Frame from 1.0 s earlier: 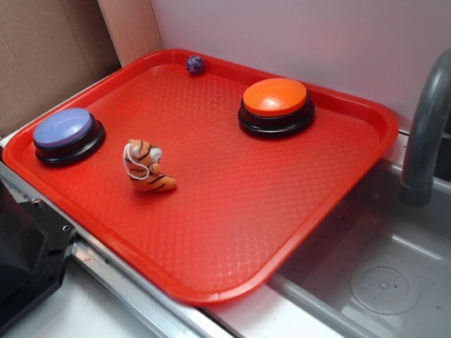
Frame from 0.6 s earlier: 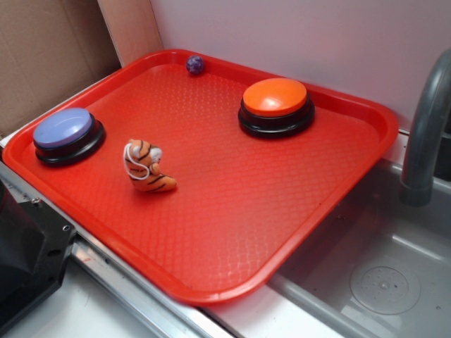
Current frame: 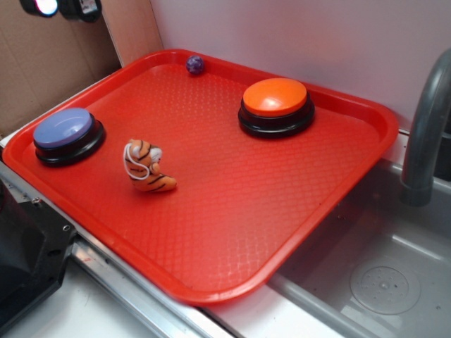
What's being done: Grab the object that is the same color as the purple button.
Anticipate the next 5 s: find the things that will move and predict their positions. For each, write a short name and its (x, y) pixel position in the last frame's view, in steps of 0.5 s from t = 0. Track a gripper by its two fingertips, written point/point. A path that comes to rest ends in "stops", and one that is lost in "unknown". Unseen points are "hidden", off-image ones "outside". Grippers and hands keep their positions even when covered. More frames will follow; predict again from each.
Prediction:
robot's right gripper: (52, 18)/(88, 23) (104, 33)/(134, 43) (135, 46)/(164, 56) (159, 56)/(189, 63) (177, 69)/(207, 78) (182, 67)/(211, 75) (183, 69)/(204, 76) (177, 67)/(206, 78) (183, 67)/(210, 75) (185, 69)/(202, 73) (158, 63)/(174, 70)

